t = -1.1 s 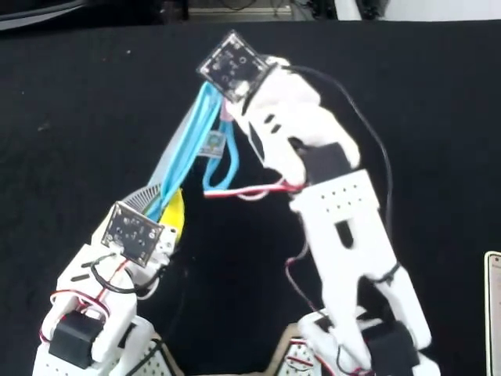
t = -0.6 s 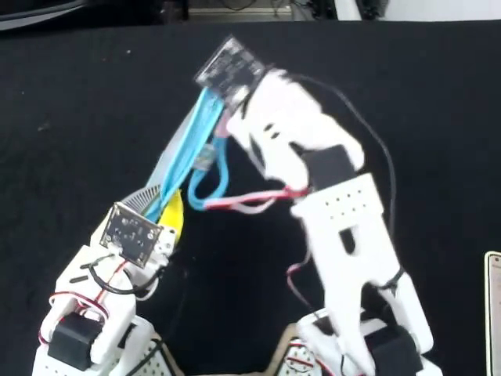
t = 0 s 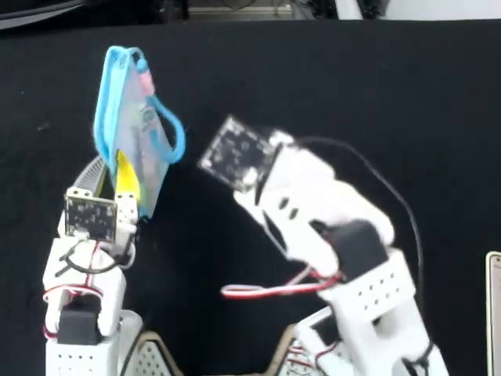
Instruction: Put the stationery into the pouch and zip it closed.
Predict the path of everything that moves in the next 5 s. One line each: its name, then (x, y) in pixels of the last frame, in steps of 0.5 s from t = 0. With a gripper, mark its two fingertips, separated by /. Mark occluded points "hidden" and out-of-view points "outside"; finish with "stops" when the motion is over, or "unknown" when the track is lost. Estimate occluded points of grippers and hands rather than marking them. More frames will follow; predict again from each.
translucent pouch with blue trim: (132, 132) (188, 144) (204, 161) (210, 162) (212, 139) (217, 131) (227, 153) (237, 176) (240, 181) stops
green and white glue stick: hidden hidden (171, 159) (177, 158) hidden hidden hidden (196, 165) stops
left gripper: (106, 154)/(120, 150) (175, 168)/(194, 175) (179, 176)/(204, 190) (194, 178)/(213, 191) (204, 153)/(220, 163) (195, 142)/(211, 149) (163, 164)/(178, 168) (130, 186)/(145, 187) (110, 208)/(125, 210) (114, 235)/(128, 236) (110, 249)/(124, 249)
right gripper: (241, 193)/(255, 180) (287, 233)/(300, 224) (285, 230)/(299, 222) (285, 232)/(299, 224) (285, 231)/(299, 224) (287, 231)/(301, 223) (293, 229)/(306, 223) (299, 228)/(311, 223) (326, 227)/(338, 224) (339, 238)/(350, 238) (340, 244)/(350, 244)

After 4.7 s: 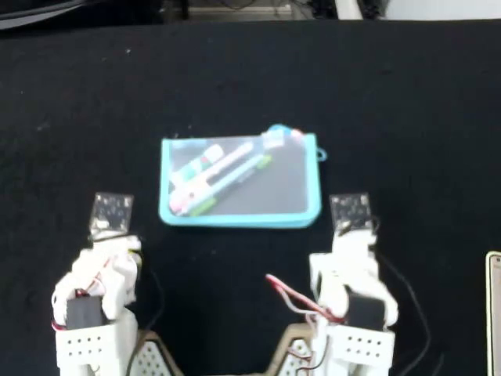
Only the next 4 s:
left gripper: (119, 247)/(132, 248) (105, 250)/(119, 249) stops

